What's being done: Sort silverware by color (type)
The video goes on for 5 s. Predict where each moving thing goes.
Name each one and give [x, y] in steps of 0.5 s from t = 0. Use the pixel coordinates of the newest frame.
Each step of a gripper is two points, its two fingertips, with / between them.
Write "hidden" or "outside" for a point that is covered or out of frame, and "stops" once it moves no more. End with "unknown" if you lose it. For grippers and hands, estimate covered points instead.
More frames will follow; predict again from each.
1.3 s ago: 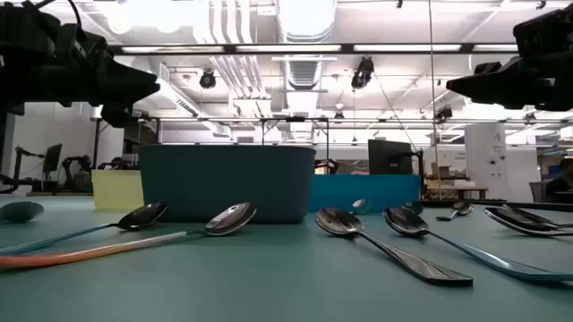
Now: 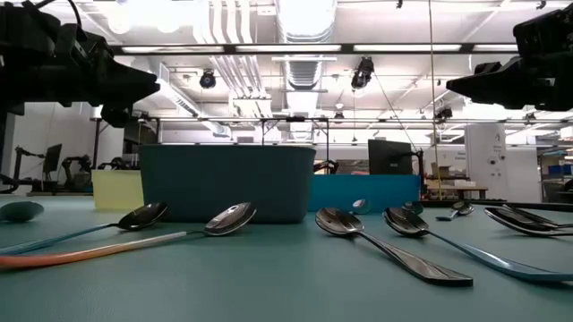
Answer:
robot's left gripper: [159, 88]/[156, 81] [159, 88]/[156, 81] [159, 88]/[156, 82] [161, 77]/[158, 71] [146, 22]/[141, 13] [148, 23]/[145, 15] [153, 34]/[151, 26] [166, 16]/[162, 8] [215, 48]/[212, 44] [218, 65]/[218, 63] [218, 64]/[218, 62]
robot's right gripper: [450, 103]/[446, 103] [450, 103]/[446, 103] [450, 103]/[446, 103] [440, 90]/[438, 94] [419, 90]/[419, 94] [399, 113]/[402, 117] [379, 120]/[383, 123] [374, 130]/[378, 134] [435, 152]/[440, 154] [458, 164]/[464, 165] [441, 163]/[448, 165]

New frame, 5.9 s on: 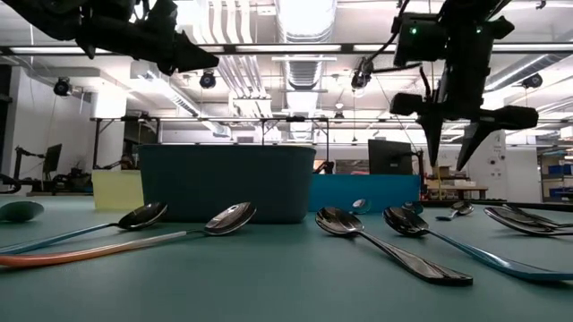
metal spoon with pale handle: [456, 212] [456, 212] [456, 212] [456, 212] [457, 212] [461, 213] [465, 192] [435, 148] [356, 100] [287, 87] [242, 92]
robot's left gripper: [218, 64]/[218, 62] [222, 76]/[223, 75] [227, 81]/[228, 80] [227, 78]/[227, 77] [227, 78]/[227, 77] [226, 78]/[227, 76] [225, 72]/[225, 70] [222, 65]/[223, 63] [221, 48]/[220, 43] [183, 4]/outside outside
robot's right gripper: [436, 167]/[458, 170] [448, 199]/[469, 199] [453, 210]/[475, 209] [458, 221]/[474, 219] [465, 220]/[469, 219] [469, 220]/[469, 220] [478, 194]/[478, 194] [440, 148]/[440, 148] [346, 97]/[346, 97] [284, 85]/[284, 85] [239, 91]/[239, 91]

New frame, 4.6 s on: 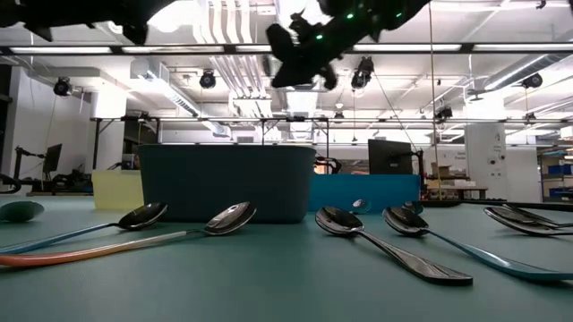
metal spoon with pale handle: [274, 86] [234, 94] [208, 107] [188, 121] [185, 138] [183, 155] [181, 161] hidden hidden hidden hidden
robot's right gripper: [271, 85]/[271, 85] [234, 93]/[234, 93] [205, 108]/[205, 108] [188, 126]/[188, 126] [188, 150]/[188, 150] [189, 160]/[189, 160] [189, 162]/[190, 162] [186, 162]/[189, 162] [190, 149]/[193, 149] [214, 84]/[216, 85] [243, 50]/[244, 52]

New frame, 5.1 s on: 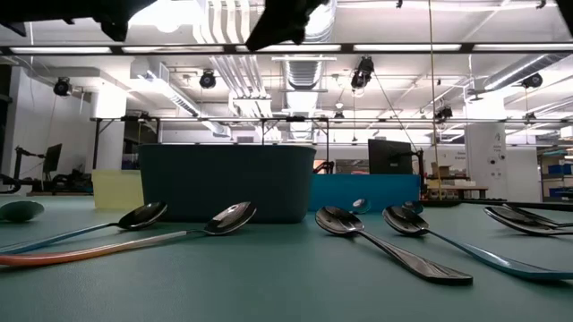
metal spoon with bluish handle: [15, 212] [15, 212] [15, 212] [15, 212] [15, 212] [15, 212] [15, 212] [15, 212] [17, 212] [47, 211] [43, 207]
robot's left gripper: [162, 0]/outside [176, 10]/[173, 3] outside [132, 94]/[130, 89] [71, 148]/[65, 144] [31, 174]/[20, 173] [23, 193]/[8, 194] [27, 206]/outside [26, 213]/[5, 217] [19, 215]/[18, 215] [10, 208]/[10, 208]
robot's right gripper: [250, 46]/[251, 48] [294, 41]/[294, 43] [318, 59]/[318, 61] [329, 68]/[329, 70] [332, 73]/[331, 75] stops

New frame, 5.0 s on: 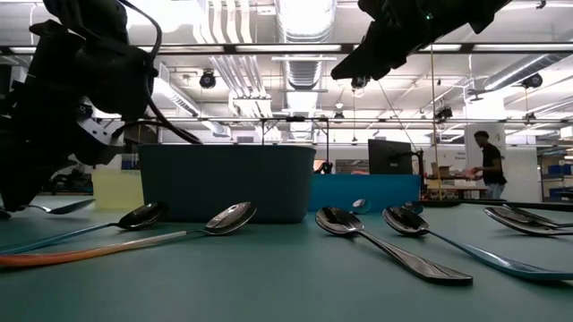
metal spoon with bluish handle: [43, 207] [66, 172] [160, 115] [225, 97] [270, 106] [315, 115] [333, 134] [333, 157] [331, 161] [329, 166] hidden
robot's left gripper: [10, 208]/[10, 208] [38, 168]/[38, 168] [141, 120]/[141, 120] [255, 72]/[255, 72] [298, 83]/[298, 83] [325, 114]/[325, 114] [329, 144]/[329, 144] [324, 163]/[324, 163] [322, 168]/[322, 168] [319, 174]/[319, 174] [320, 173]/[320, 173]
robot's right gripper: [332, 74]/[331, 76] [332, 74]/[331, 76] [349, 55]/[348, 57] [375, 30]/[373, 33] [395, 21]/[393, 24] [401, 20]/[398, 23] [403, 23]/[400, 26] stops

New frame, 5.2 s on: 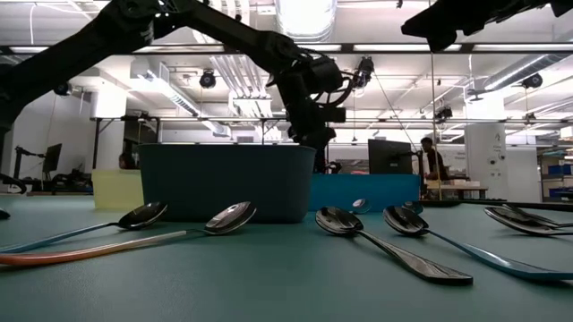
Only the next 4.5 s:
robot's left gripper: [322, 170]/[323, 171] [328, 145]/[328, 145] [325, 127]/[325, 127] [294, 105]/[294, 105] [265, 54]/[265, 54] [249, 46]/[249, 46] [234, 54]/[234, 54] stops
robot's right gripper: [403, 28]/[401, 30] [400, 35]/[398, 37] [399, 38]/[397, 41] [390, 80]/[389, 84] [391, 125]/[392, 128] [443, 154]/[445, 157] [553, 162]/[554, 166] outside outside outside

